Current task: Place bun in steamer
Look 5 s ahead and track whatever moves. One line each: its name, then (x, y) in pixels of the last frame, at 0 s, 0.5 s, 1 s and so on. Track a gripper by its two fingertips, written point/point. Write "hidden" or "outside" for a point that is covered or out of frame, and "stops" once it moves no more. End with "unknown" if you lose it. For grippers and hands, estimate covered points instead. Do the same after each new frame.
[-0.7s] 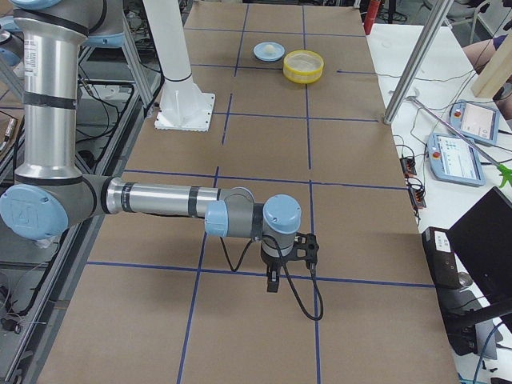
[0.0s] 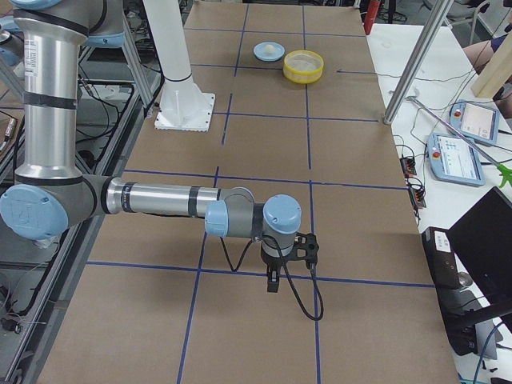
white bun: (270, 49) (270, 49) (270, 49) (270, 49) (270, 49) (270, 49) (270, 49) (270, 49) (280, 50) (298, 52) (309, 55)
right gripper: outside outside outside (277, 38)/(277, 33) (273, 44)/(273, 38) (270, 49)/(270, 43) (267, 53)/(267, 47) (268, 52)/(268, 47) (279, 52)/(279, 48) (297, 54)/(297, 50) (309, 57)/(309, 53)

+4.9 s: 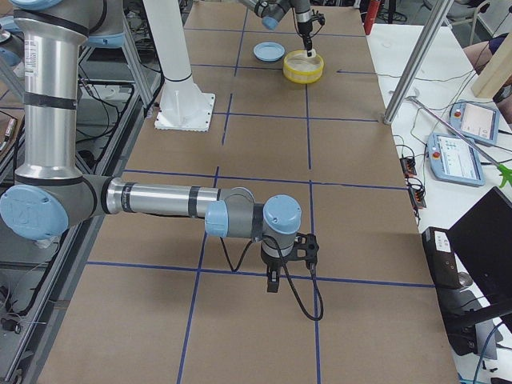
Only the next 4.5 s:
white bun: (310, 54) (307, 58) (304, 61) (301, 65) stops
right gripper: (310, 56)/(310, 52) (307, 60)/(307, 56) (304, 64)/(303, 59) (302, 63)/(301, 58) (301, 33)/(300, 28) (301, 15)/(300, 10) outside outside outside outside

